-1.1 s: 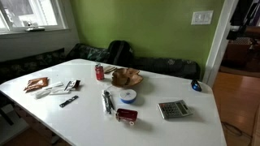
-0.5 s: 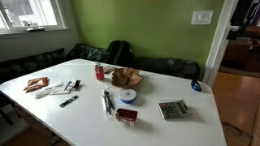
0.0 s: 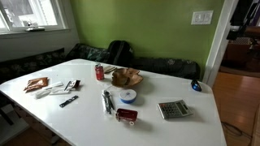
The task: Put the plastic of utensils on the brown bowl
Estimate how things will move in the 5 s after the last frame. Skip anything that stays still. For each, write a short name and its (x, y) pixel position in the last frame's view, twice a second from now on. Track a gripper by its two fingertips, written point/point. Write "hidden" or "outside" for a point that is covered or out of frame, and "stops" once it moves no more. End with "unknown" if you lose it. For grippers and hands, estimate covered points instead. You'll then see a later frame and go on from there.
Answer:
gripper: (236, 38)/(229, 41) (232, 38)/(224, 41) (189, 46)/(178, 50) (178, 51)/(167, 55) (180, 53)/(167, 57) (169, 66)/(154, 71) (151, 77)/(137, 85) (140, 78)/(125, 83) (122, 89)/(107, 93) (115, 95)/(101, 100) (114, 96)/(100, 100)

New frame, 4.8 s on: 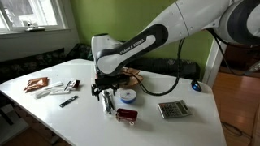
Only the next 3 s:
clear plastic pack of utensils: (107, 102) (107, 102) (105, 102) (98, 95) (99, 79) (111, 66) (119, 71)
gripper: (114, 95)/(100, 99) (113, 99)/(101, 103) (107, 100)/(103, 101) (101, 96)/(101, 96) (97, 75)/(97, 75) (109, 64)/(109, 64) (118, 69)/(118, 69)

